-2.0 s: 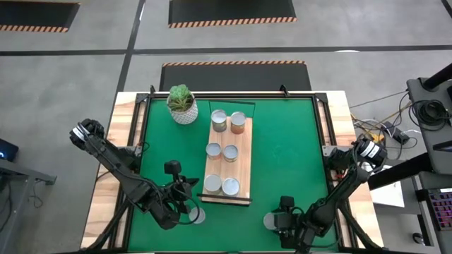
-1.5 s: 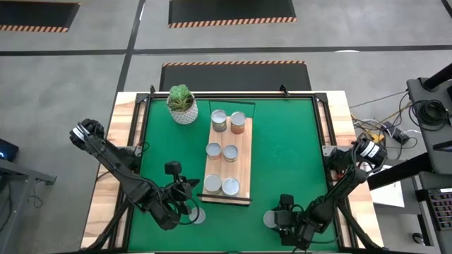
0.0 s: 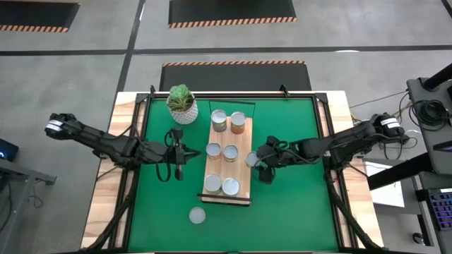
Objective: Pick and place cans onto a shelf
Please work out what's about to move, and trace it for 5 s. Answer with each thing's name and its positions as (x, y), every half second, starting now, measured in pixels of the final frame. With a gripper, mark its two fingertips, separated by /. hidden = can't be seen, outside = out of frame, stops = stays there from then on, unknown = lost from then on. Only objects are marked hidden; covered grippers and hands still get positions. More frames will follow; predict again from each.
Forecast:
small can with green and yellow label: (253, 160) (251, 163) (250, 163) (249, 166) (246, 169) (239, 172) (238, 173) (238, 173) (237, 169) stops
robot's left gripper: (201, 152)/(201, 152) (202, 153)/(202, 153) (206, 157)/(206, 157) (208, 156)/(208, 156) (206, 151)/(206, 151) (206, 151)/(206, 151) (206, 152)/(206, 152) (207, 151)/(207, 151) (207, 151)/(207, 151) (207, 150)/(207, 150) (208, 146)/(208, 146)
robot's right gripper: (252, 166)/(255, 154) (250, 168)/(251, 157) (248, 168)/(249, 156) (248, 171)/(249, 159) (244, 176)/(245, 163) (242, 177)/(242, 163) (253, 177)/(252, 166) (242, 170)/(242, 169) (237, 170)/(237, 170) (247, 163)/(247, 163) (246, 170)/(246, 170)

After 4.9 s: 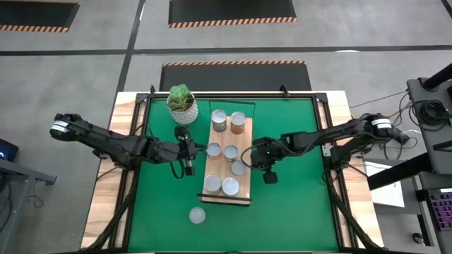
small can with green and yellow label: (238, 168) (234, 168) (230, 168) (227, 169) (227, 169) (227, 169) (227, 169) (226, 169) (225, 168) stops
robot's left gripper: (208, 146)/(208, 146) (208, 145)/(208, 145) (209, 143)/(209, 143) (219, 151)/(219, 151) (226, 159)/(226, 159) (228, 165)/(228, 165) (226, 165)/(226, 165) (225, 165)/(225, 165) stops
robot's right gripper: (251, 169)/(251, 169) (248, 168)/(248, 168) (240, 167)/(240, 167) (247, 154)/(247, 154) (249, 145)/(249, 145) stops

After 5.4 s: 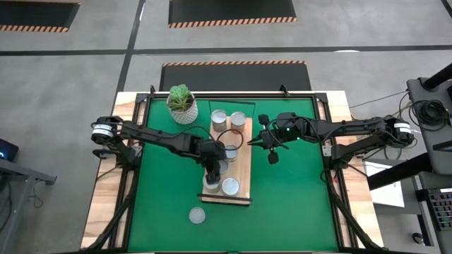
robot's left gripper: (219, 167)/(219, 167) (218, 168)/(218, 168) (218, 167)/(218, 167) (218, 164)/(218, 164) (216, 161)/(216, 161) (213, 165)/(213, 165) (214, 162)/(214, 162) (217, 165)/(217, 165) (213, 167)/(213, 167) (210, 168)/(210, 168) (209, 169)/(209, 169)
robot's right gripper: (247, 143)/(247, 143) (247, 143)/(247, 143) (247, 143)/(247, 143) (247, 143)/(247, 143) (247, 142)/(247, 142) (246, 138)/(246, 138) (246, 135)/(246, 135) (246, 134)/(246, 134) (246, 134)/(246, 134) (246, 136)/(246, 136) (244, 140)/(244, 140)

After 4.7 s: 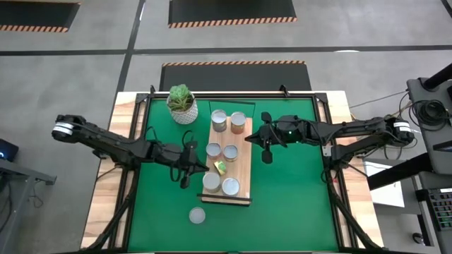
small can with green and yellow label: (220, 167) (219, 166) (218, 164) (218, 164) (219, 164) (223, 164) (228, 164) (234, 163) (240, 162) (252, 162) (265, 164)
robot's right gripper: (244, 139)/(244, 139) (239, 143)/(239, 142) (223, 151)/(223, 151) (219, 160)/(219, 160) (221, 163)/(221, 163) (223, 163)/(223, 163) (228, 165)/(228, 165) (242, 165)/(242, 165) (236, 160)/(236, 160) (244, 161)/(244, 161) (263, 163)/(263, 163)

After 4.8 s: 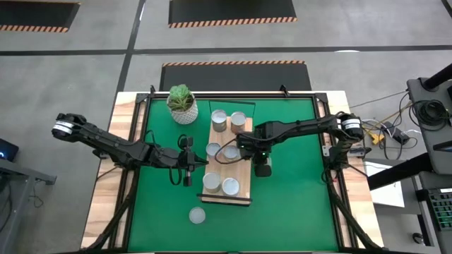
small can with green and yellow label: (264, 163) (266, 164) (266, 164) (266, 164) (265, 164) (263, 159) (265, 175) (262, 194) (258, 212) stops
robot's left gripper: (208, 163)/(208, 163) (208, 163)/(208, 163) (208, 163)/(208, 163) (209, 162)/(209, 162) (211, 163)/(211, 163) (209, 175)/(209, 175) (220, 186)/(220, 187) (235, 191)/(236, 204) (251, 202)/(250, 220) (256, 204)/(253, 221) (256, 207)/(255, 215)
robot's right gripper: (255, 163)/(255, 163) (265, 164)/(265, 164) (268, 158)/(270, 152) (269, 172)/(271, 159) (263, 170)/(265, 159) (261, 165)/(262, 153) (266, 183)/(260, 170) (262, 208)/(255, 196) (261, 222)/(252, 210) stops

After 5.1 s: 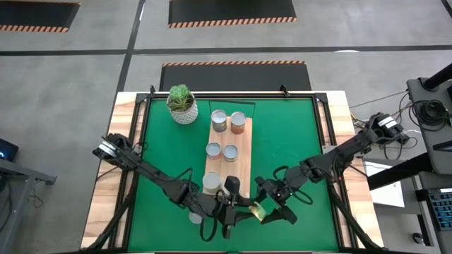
small can with green and yellow label: (258, 211) (275, 214) (287, 210) (292, 208) (291, 207) (289, 201) (271, 165) (238, 154) (228, 156) (224, 159) (221, 162)
robot's left gripper: (256, 207)/(255, 215) (251, 200)/(251, 200) (231, 214)/(231, 214) (229, 205)/(229, 205) (228, 200)/(228, 200) (223, 193)/(223, 193) (201, 156)/(201, 156) (189, 145)/(189, 145) (186, 143)/(186, 144) stops
robot's right gripper: (261, 223)/(251, 209) (270, 207)/(263, 191) (284, 210)/(283, 194) (296, 217)/(298, 202) (290, 218)/(291, 203) (288, 213)/(290, 200) (271, 172)/(275, 160) (243, 164)/(250, 154) (224, 168)/(233, 160) (222, 171)/(231, 162) (220, 171)/(228, 160)

